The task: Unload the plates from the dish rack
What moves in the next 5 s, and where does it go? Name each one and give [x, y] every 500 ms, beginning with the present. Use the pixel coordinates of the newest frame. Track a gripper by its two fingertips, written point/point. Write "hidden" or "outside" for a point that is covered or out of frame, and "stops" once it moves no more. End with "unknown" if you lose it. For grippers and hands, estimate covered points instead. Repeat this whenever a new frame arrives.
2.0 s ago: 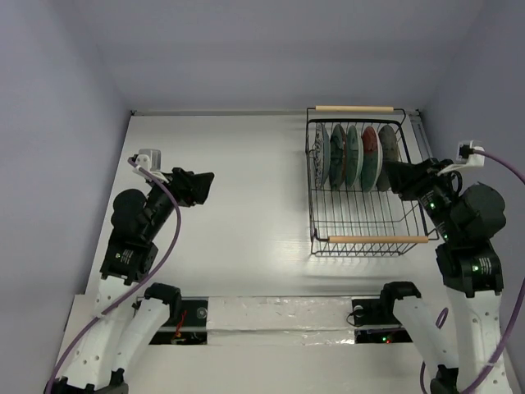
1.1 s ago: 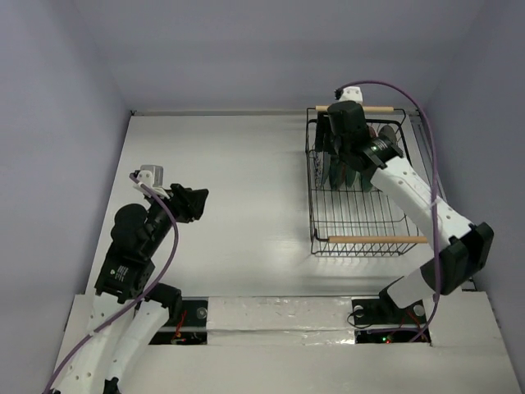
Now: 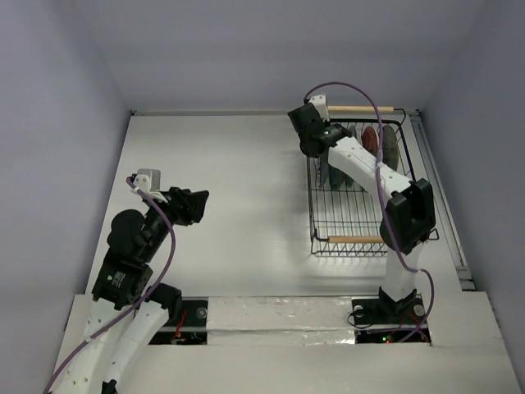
white plate with blue floral rim: [322, 154] hidden [278, 130] [229, 177] [231, 184] [236, 192] stops
right gripper: [317, 153]/[324, 154] [326, 135]/[333, 136] [289, 124]/[295, 127] [239, 170]/[244, 174] [242, 180]/[247, 184] [249, 190]/[256, 194] [265, 178]/[277, 179] [327, 143]/[344, 148] [329, 154]/[344, 155] [331, 152]/[341, 153] [327, 151]/[333, 152]

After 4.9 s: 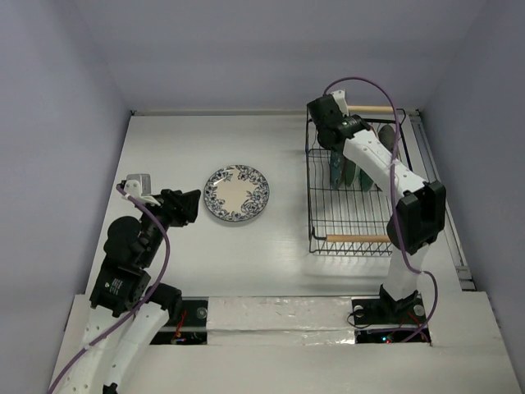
dark teal plate: [337, 155] [297, 160] [257, 164] [237, 172] [235, 180] [234, 188] stops
right gripper: [333, 150]/[340, 151] [302, 153]/[309, 155] [272, 156]/[278, 159] [256, 163]/[261, 167] [253, 171]/[259, 175] [250, 179]/[256, 183] [250, 184]/[259, 187] [252, 187]/[265, 188] [280, 179]/[293, 179] [324, 163]/[338, 164] [342, 152]/[355, 153]

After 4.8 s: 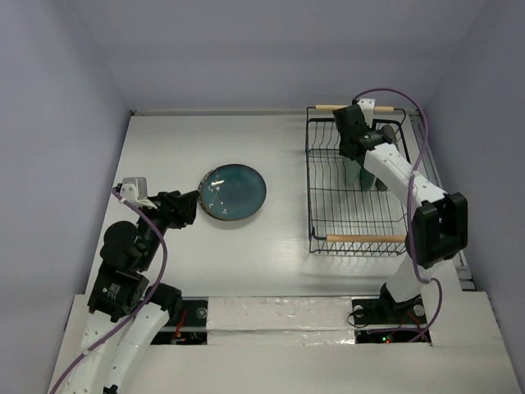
mint green plate with flower: [354, 157] [338, 143] [322, 130] [286, 138] [233, 176] [234, 184] [236, 190] stops
right gripper: [345, 157]/[359, 158] [337, 145]/[349, 147] [330, 133]/[338, 137] [300, 141]/[306, 145] [248, 174]/[253, 178] [245, 183]/[253, 188] [245, 192]/[258, 197] [269, 190]/[283, 191] [327, 153]/[342, 157] [359, 153]/[376, 156] [364, 158]/[375, 159]

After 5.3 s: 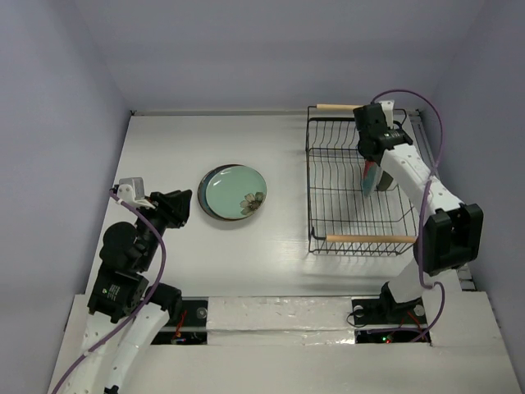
red plate with turquoise flower: [373, 163] [346, 154] [271, 153] [236, 174] [234, 183] [234, 186] [233, 189] stops
right gripper: [370, 157]/[377, 158] [349, 147]/[356, 149] [286, 145]/[292, 149] [252, 166]/[258, 170] [251, 176]/[257, 181] [250, 182]/[258, 185] [249, 189]/[260, 190] [249, 195]/[263, 194] [322, 163]/[340, 166] [374, 149]/[394, 154] [379, 154]/[390, 156]

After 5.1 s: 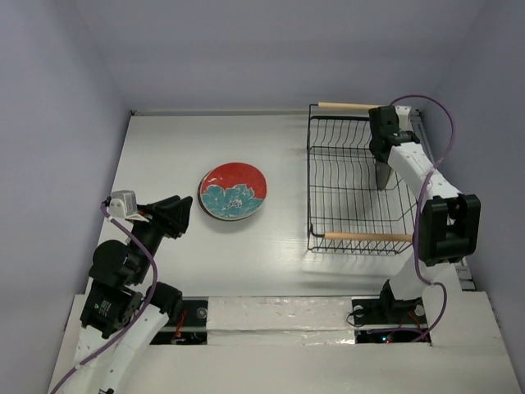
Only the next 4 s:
grey plate with reindeer: [385, 157] [383, 152] [322, 137] [238, 163] [231, 179] [231, 189] stops
left gripper: [192, 198]/[178, 196] [192, 198]/[177, 196] [194, 197]/[175, 196] [195, 196]/[174, 195] [195, 194]/[173, 195] [196, 194]/[173, 195] [196, 193]/[170, 195] [194, 191]/[165, 195] [194, 190]/[162, 195]
right gripper: [380, 156]/[389, 157] [385, 148]/[391, 151] [336, 138]/[341, 143] [254, 162]/[260, 167] [244, 177]/[254, 183] [239, 189]/[256, 196] [248, 191]/[263, 192] [281, 164]/[294, 166] [317, 147]/[331, 149]

